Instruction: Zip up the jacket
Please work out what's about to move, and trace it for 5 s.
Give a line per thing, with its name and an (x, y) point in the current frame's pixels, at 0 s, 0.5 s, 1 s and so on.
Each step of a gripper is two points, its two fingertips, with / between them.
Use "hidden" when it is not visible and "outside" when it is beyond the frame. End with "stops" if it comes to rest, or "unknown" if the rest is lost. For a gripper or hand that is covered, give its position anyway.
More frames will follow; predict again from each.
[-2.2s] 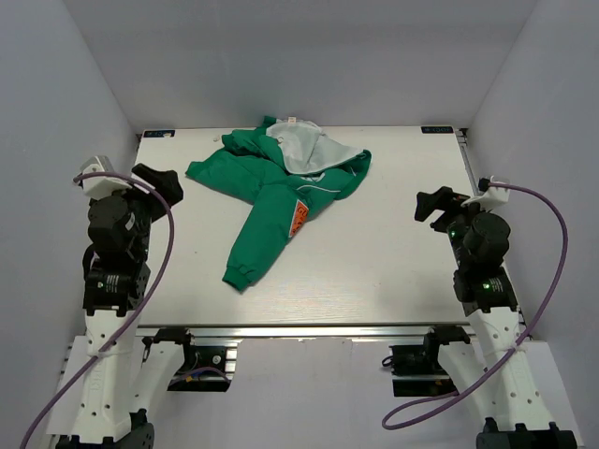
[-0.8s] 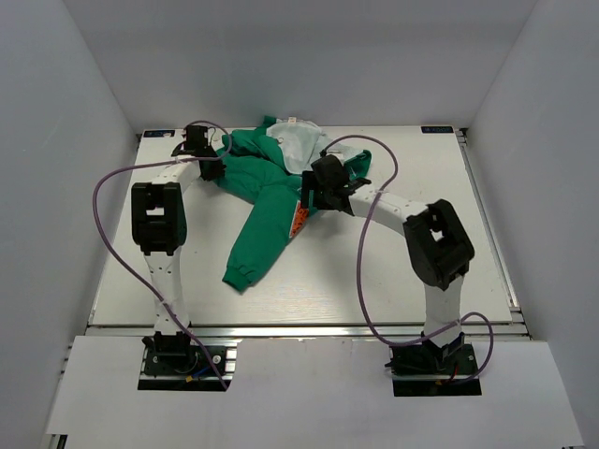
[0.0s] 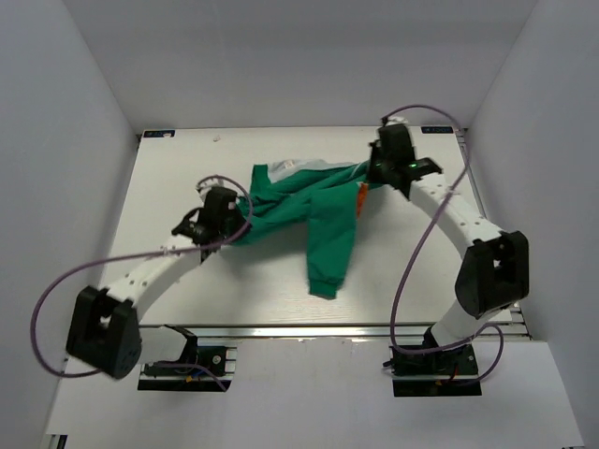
green jacket with grey lining: (307, 210) (328, 229) (340, 240) (337, 241) (333, 252) (331, 268) (331, 268) (320, 253) (307, 225) (320, 232) (328, 243)
robot's left gripper: (245, 225)/(245, 225) (260, 299)/(289, 297) (263, 216)/(293, 210) (279, 213)/(287, 212) (270, 259)/(270, 259) (253, 262)/(283, 256) (219, 256)/(247, 243) (215, 257)/(243, 244) (196, 245)/(224, 227) (210, 227)/(240, 214) (252, 200)/(279, 198)
robot's right gripper: (370, 174)/(370, 174) (408, 208)/(437, 212) (374, 239)/(403, 242) (380, 274)/(382, 274) (385, 207)/(385, 207) (362, 165)/(387, 166) (303, 192)/(328, 187) (282, 178)/(282, 178) (311, 127)/(311, 127) (402, 251)/(402, 251) (406, 246)/(406, 246)

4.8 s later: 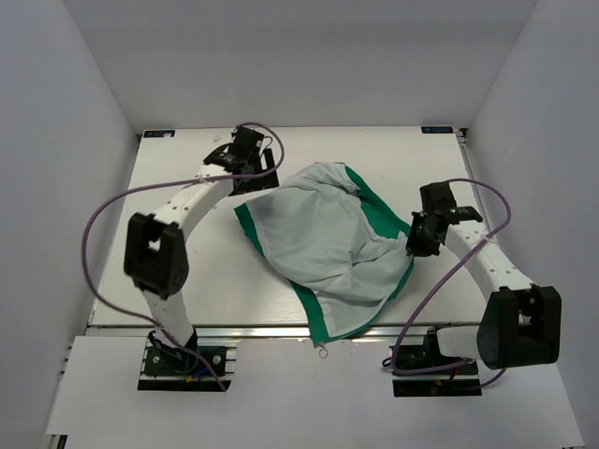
green jacket with grey lining: (328, 243) (328, 243) (321, 211) (318, 234) (316, 244) (316, 244) (316, 244) (316, 245) (316, 245) (314, 225) (323, 159)
robot's left gripper: (243, 192)/(272, 186) (269, 209)/(269, 209) (266, 168)/(266, 168) (268, 271)/(299, 281) (221, 185)/(250, 178) (259, 193)/(282, 197) (285, 183)/(300, 190) (290, 196)/(300, 202) (293, 200)/(296, 201) (280, 169)/(280, 169) (194, 122)/(194, 122)
robot's right gripper: (409, 253)/(409, 253) (402, 242)/(402, 242) (397, 207)/(397, 207) (400, 217)/(400, 217) (402, 220)/(402, 220) (403, 222)/(403, 222) (399, 220)/(399, 220) (398, 219)/(398, 219) (398, 218)/(398, 218) (399, 198)/(399, 198) (449, 146)/(449, 146)

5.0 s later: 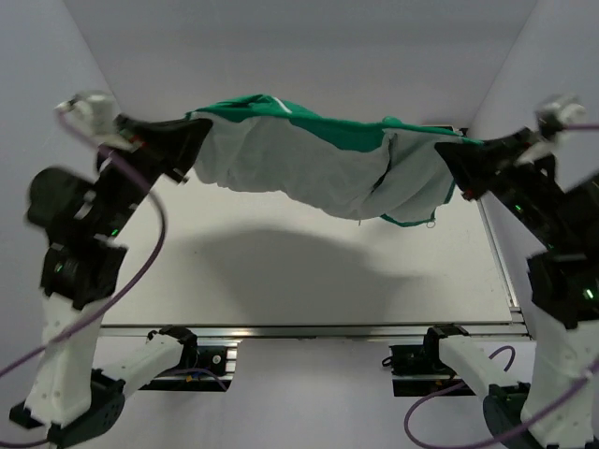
green jacket with grey lining: (324, 157) (319, 182) (315, 206) (311, 216) (310, 220) (310, 220) (310, 220) (310, 220) (311, 219) (314, 217) (315, 217)
robot's left gripper: (209, 115)/(209, 115) (195, 120)/(195, 120) (248, 146)/(248, 146) (270, 179)/(295, 170) (204, 202)/(234, 187) (188, 274)/(216, 260) (196, 267)/(223, 257) (212, 253)/(214, 252) (221, 238)/(221, 238) (292, 232)/(292, 232) (312, 278)/(334, 283)
robot's right gripper: (439, 139)/(439, 139) (445, 144)/(445, 144) (374, 144)/(374, 144) (313, 177)/(338, 179) (373, 202)/(399, 207) (399, 235)/(427, 242) (396, 243)/(423, 249) (400, 240)/(426, 249) (407, 241)/(408, 241) (409, 235)/(409, 235) (408, 232)/(408, 232)

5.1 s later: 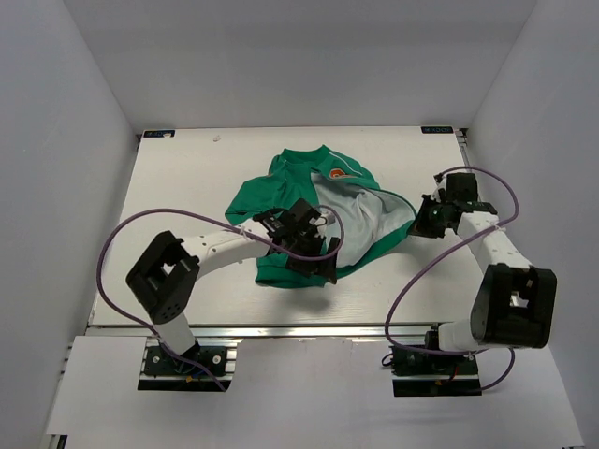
green jacket with grey lining: (315, 217) (312, 221) (311, 225) (311, 226) (311, 225) (305, 210) stops
robot's left gripper: (311, 275)/(335, 280) (262, 234)/(287, 228) (253, 247)/(278, 238) (261, 247)/(284, 240) (276, 264)/(298, 258) (283, 251)/(305, 244) (284, 249)/(308, 245) (284, 259)/(309, 255) stops
robot's right gripper: (408, 231)/(408, 231) (353, 267)/(353, 267) (322, 315)/(339, 303) (323, 295)/(347, 284) (336, 287)/(361, 284) (341, 256)/(366, 252) (339, 270)/(365, 262) (332, 264)/(353, 260) (333, 258)/(346, 256) (338, 259)/(338, 259) (343, 280)/(343, 280)

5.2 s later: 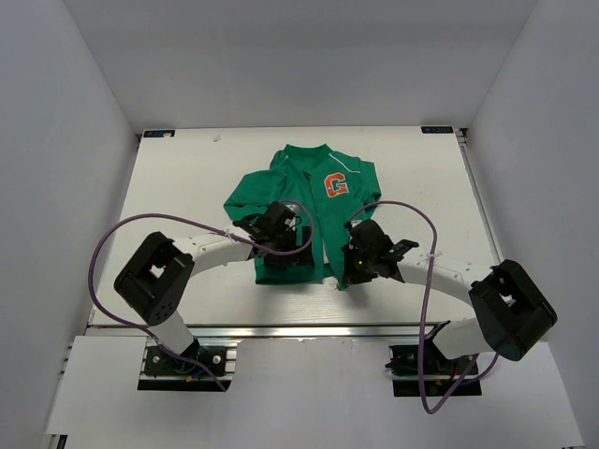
robot's left gripper: (287, 266)/(313, 265) (286, 268)/(312, 267) (286, 268)/(313, 268) (286, 268)/(312, 267) (284, 268)/(310, 267) (281, 269)/(308, 268) (281, 269)/(307, 268) (281, 269)/(307, 268) (279, 269)/(306, 268) (289, 272)/(317, 273) (296, 274)/(320, 274)

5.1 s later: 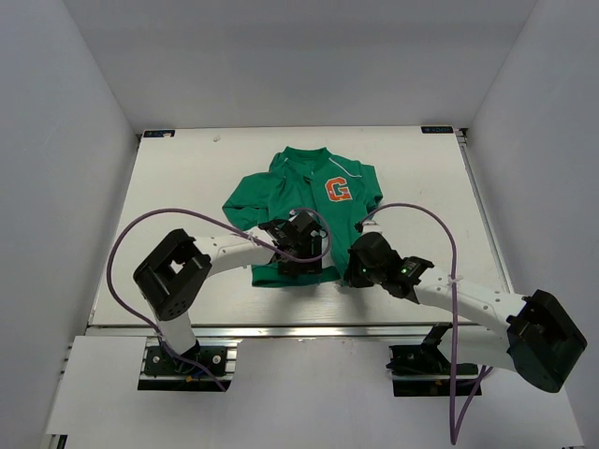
robot's left gripper: (296, 274)/(319, 274) (302, 272)/(313, 272) (301, 270)/(309, 270) (291, 277)/(301, 278) (292, 276)/(316, 278) (296, 276)/(319, 278) (302, 274)/(310, 275) (293, 273)/(303, 274) (293, 275)/(312, 277) (299, 277)/(317, 279) (309, 276)/(309, 276)

